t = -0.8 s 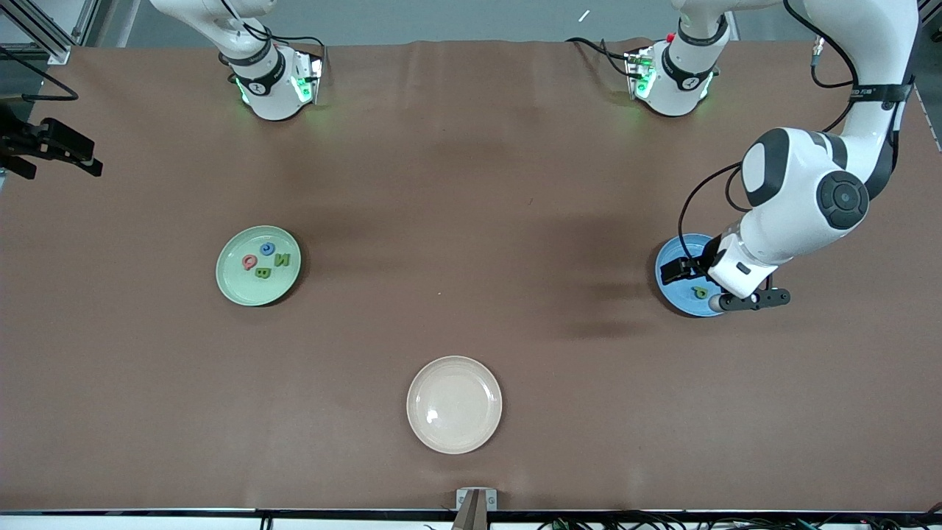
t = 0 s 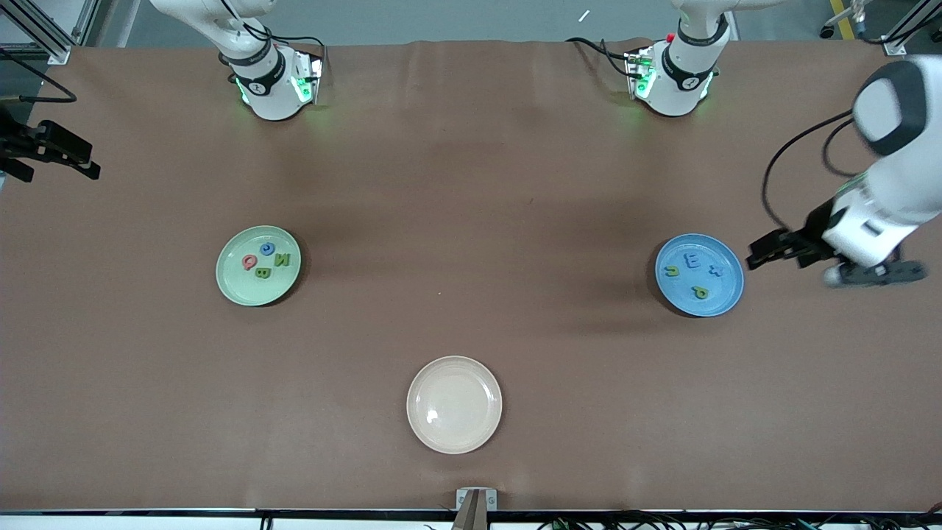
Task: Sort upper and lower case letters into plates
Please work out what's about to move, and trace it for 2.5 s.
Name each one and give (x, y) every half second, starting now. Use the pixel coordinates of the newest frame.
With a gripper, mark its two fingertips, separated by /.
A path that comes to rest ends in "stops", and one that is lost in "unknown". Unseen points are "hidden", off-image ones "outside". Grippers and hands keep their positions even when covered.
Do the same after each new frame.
robot's left gripper: (751, 266)/(797, 264) (806, 229)/(863, 229) (829, 207)/(890, 208) (832, 207)/(894, 207) (836, 207)/(899, 206) (840, 206)/(905, 205)

